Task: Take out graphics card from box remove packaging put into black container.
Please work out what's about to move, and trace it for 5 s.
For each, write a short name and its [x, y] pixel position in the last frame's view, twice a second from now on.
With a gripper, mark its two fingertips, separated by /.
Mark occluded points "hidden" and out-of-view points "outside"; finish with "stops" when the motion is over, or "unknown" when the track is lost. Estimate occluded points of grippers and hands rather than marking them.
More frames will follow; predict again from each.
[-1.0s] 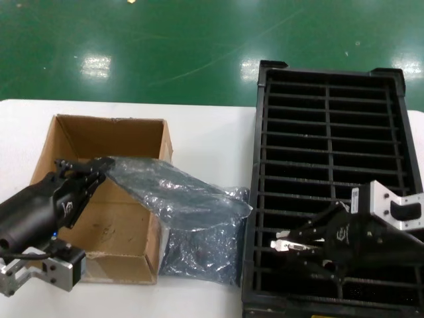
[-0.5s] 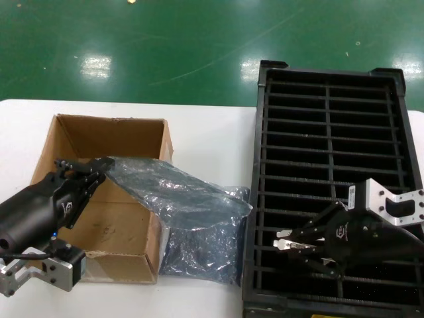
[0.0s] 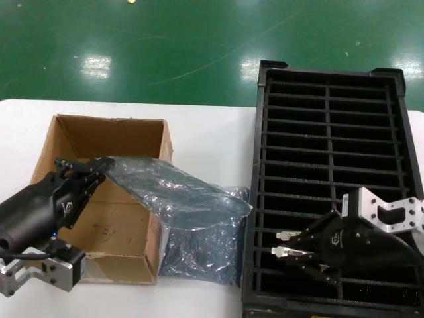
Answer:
translucent anti-static bag: [178, 193] [178, 193] [178, 193] [181, 189] [195, 180] [208, 176] [212, 181] [206, 176] stops
robot's left gripper: [110, 163]/[110, 167] [110, 163]/[110, 167] [110, 163]/[110, 167] [111, 163]/[111, 167] [138, 171]/[140, 175] [161, 224]/[164, 227] [161, 195]/[171, 202] [91, 53]/[127, 81] [101, 59]/[157, 101] [100, 73]/[170, 117] [92, 99]/[165, 131]
robot's right gripper: [283, 263]/[284, 255] [283, 268]/[284, 255] [285, 259]/[291, 226] [299, 169]/[339, 135] [301, 171]/[356, 131] [300, 172]/[357, 130] [300, 172]/[357, 130] [300, 172]/[357, 131] [297, 172]/[356, 133] [303, 171]/[366, 138] [319, 174]/[386, 148]

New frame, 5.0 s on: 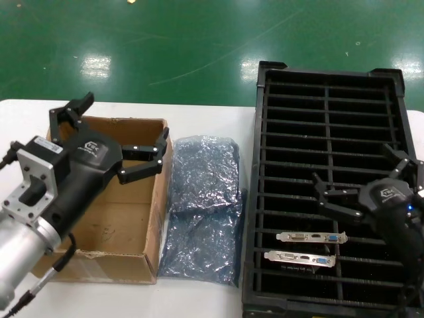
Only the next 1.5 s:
robot's left gripper: [92, 99]/[165, 131] [76, 138]/[148, 157] [59, 186]/[130, 193] [58, 190]/[129, 196]
robot's right gripper: [319, 174]/[386, 148] [342, 183]/[413, 168] [366, 201]/outside [368, 202]/outside

